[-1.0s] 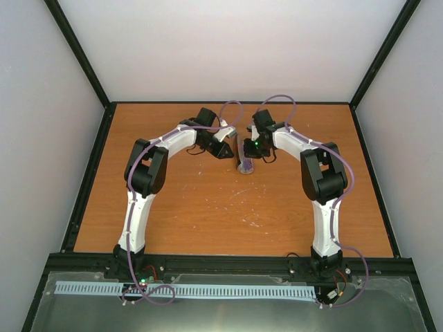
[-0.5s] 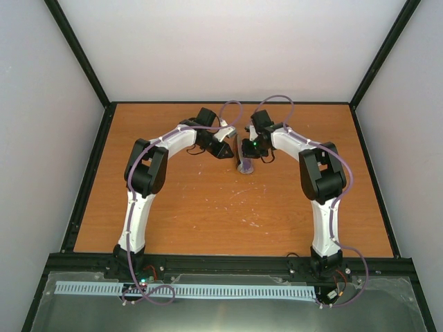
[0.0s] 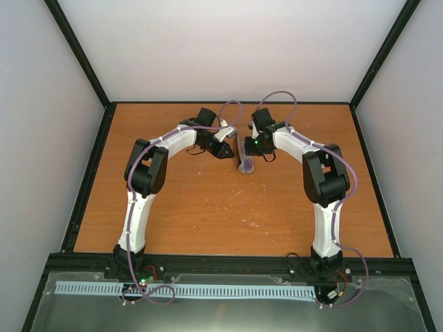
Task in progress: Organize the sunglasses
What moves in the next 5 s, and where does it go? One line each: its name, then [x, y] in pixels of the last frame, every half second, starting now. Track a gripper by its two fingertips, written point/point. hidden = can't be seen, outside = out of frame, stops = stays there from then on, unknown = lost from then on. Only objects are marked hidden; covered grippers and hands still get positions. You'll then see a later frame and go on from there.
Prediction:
robot's left gripper: [231, 155]/[233, 157] [232, 155]/[234, 157] [232, 155]/[234, 156] [232, 155]/[234, 156] [232, 155]/[234, 156] [232, 155]/[234, 156] [231, 154]/[234, 156] [232, 151]/[234, 152] [236, 153]/[238, 154] [238, 152]/[240, 153] [239, 152]/[241, 153]

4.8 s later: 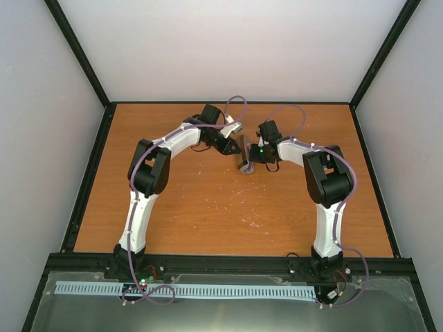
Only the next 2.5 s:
brown glasses case: [245, 156] [241, 158] [237, 161] stops
robot's left gripper: [239, 152]/[241, 153] [245, 157]/[246, 159] [242, 159]/[246, 162] [204, 113]/[221, 124] [156, 131]/[177, 135] unknown
robot's right gripper: [252, 158]/[252, 158] [248, 161]/[248, 161] [258, 164]/[259, 164] [271, 142]/[292, 149] [278, 142]/[299, 151] unknown

